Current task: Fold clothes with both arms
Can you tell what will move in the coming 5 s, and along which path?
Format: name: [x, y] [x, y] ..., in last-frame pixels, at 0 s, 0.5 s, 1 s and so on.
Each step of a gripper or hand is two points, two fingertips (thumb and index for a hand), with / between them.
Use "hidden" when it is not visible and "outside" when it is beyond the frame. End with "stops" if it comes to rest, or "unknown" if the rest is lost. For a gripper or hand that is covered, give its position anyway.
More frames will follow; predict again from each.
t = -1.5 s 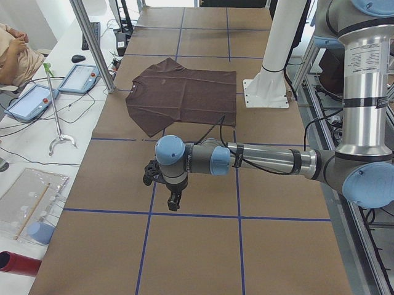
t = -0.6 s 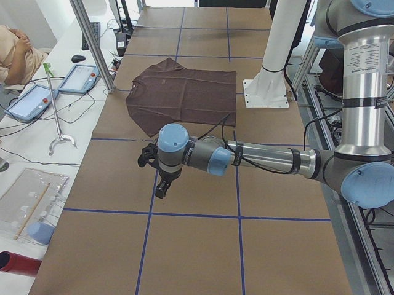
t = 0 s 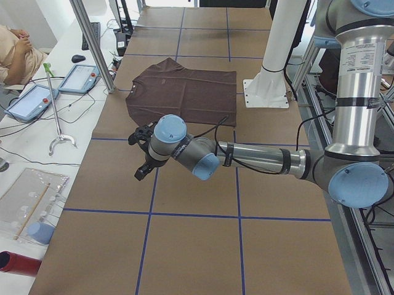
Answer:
robot's right gripper: [187, 3]/outside [178, 14]/[176, 10] [168, 42]/[168, 37] [167, 56]/[168, 52] [168, 59]/[169, 55] [169, 61]/[170, 56] [169, 60]/[170, 58] [169, 59]/[169, 59] [167, 60]/[167, 60] [161, 63]/[161, 63] [161, 69]/[161, 69]

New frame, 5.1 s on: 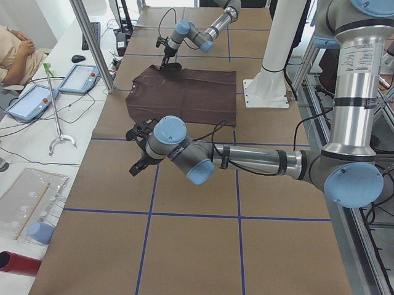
robot's left gripper: [136, 172]/[153, 158] [136, 172]/[153, 158] [135, 171]/[153, 158] [130, 163]/[148, 150] [133, 143]/[144, 129] [142, 133]/[145, 121] [147, 134]/[149, 126] [147, 137]/[149, 129] [149, 138]/[151, 130] stops
robot's right gripper: [161, 69]/[161, 69] [160, 71]/[160, 71] [158, 72]/[158, 71] [153, 65]/[155, 59] [154, 37]/[154, 32] [160, 22]/[159, 18] stops

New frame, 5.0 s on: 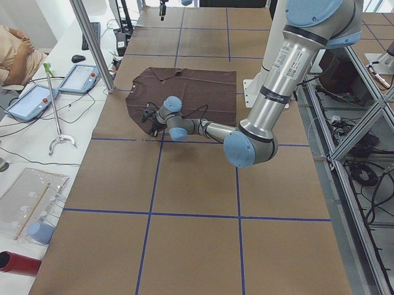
person's hand: [27, 41]/[31, 44] [28, 41]/[32, 44] [28, 41]/[33, 44] [28, 41]/[33, 44] [27, 42]/[32, 45] [35, 47]/[40, 51] [41, 51]/[46, 55] stops
robot's left gripper: [151, 136]/[152, 131] [149, 126]/[149, 126] [154, 108]/[154, 108] [156, 105]/[156, 100] [163, 99]/[166, 88] [181, 99]/[184, 86] [207, 106]/[207, 94] [225, 119]/[223, 112] [234, 126]/[232, 119] [237, 126]/[235, 119] [237, 125]/[235, 119]
robot's right gripper: [162, 21]/[161, 17] [162, 21]/[161, 17] [163, 21]/[161, 17] [163, 21]/[161, 17] [168, 27]/[167, 23] [192, 46]/[193, 42] [218, 57]/[220, 53] [227, 61]/[229, 58] stops

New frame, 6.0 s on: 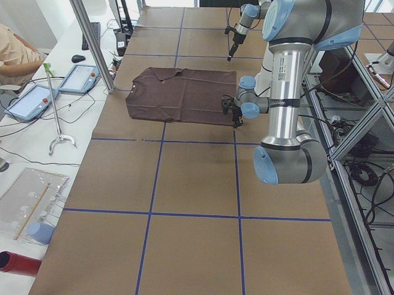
person's hand: [40, 53]/[45, 57] [40, 53]/[45, 56] [40, 53]/[45, 56] [39, 49]/[44, 52] [30, 38]/[35, 38] [25, 33]/[30, 32] stops
robot's left gripper: [235, 127]/[234, 121] [235, 125]/[234, 122] [234, 122]/[234, 122] [233, 120]/[233, 119] [233, 118]/[233, 118] [233, 118]/[233, 118] [233, 117]/[233, 117] [233, 117]/[233, 117] [235, 109]/[235, 109] [246, 80]/[246, 80] [236, 79]/[236, 79]
robot's right gripper: [228, 61]/[231, 58] [228, 61]/[231, 57] [228, 63]/[231, 59] [231, 68]/[234, 64] [231, 72]/[234, 67] [232, 73]/[235, 69] [233, 74]/[236, 70] [234, 72]/[234, 72] [232, 68]/[232, 68] [239, 46]/[239, 46] [233, 41]/[233, 41]

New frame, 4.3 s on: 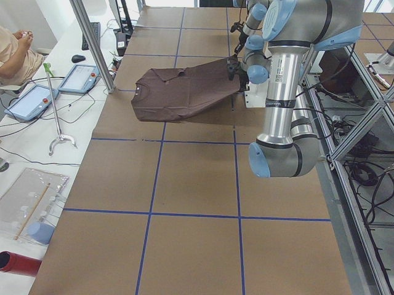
dark brown T-shirt: [183, 92] [187, 93] [188, 94] [185, 94] [183, 95] [182, 96] [180, 96] [180, 96] stops
robot's left gripper: [241, 90]/[241, 90] [243, 77]/[243, 77] [217, 81]/[217, 81] [189, 91]/[189, 91] [170, 103]/[170, 103] [163, 115]/[163, 115] [163, 118]/[163, 117] [166, 118]/[169, 109] [189, 121]/[191, 109] [205, 120]/[204, 113] [207, 119]/[207, 114]
robot's right gripper: [235, 56]/[236, 55] [239, 41]/[239, 41] [219, 42]/[220, 42] [195, 47]/[195, 47] [177, 57]/[177, 57] [168, 65]/[169, 65] [168, 66]/[168, 65] [166, 61]/[170, 55] [168, 58]/[172, 52] stops

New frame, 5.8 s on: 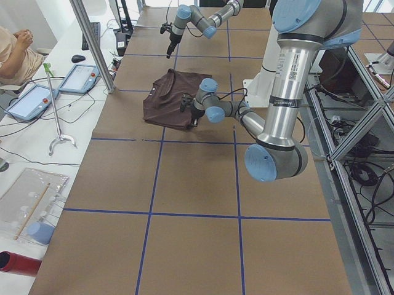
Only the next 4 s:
dark brown T-shirt: [175, 100] [166, 104] [157, 108] stops
robot's left gripper: [192, 126]/[192, 125] [145, 135]/[145, 134] [121, 128]/[121, 128] [116, 133]/[121, 126] [118, 133]/[126, 122] stops
robot's right gripper: [168, 58]/[172, 52] [168, 59]/[172, 52] [168, 59]/[172, 53] [165, 65]/[170, 59] [163, 78]/[168, 71] [165, 86]/[169, 80] [168, 88]/[172, 83] [169, 88]/[172, 84] [170, 86]/[170, 86]

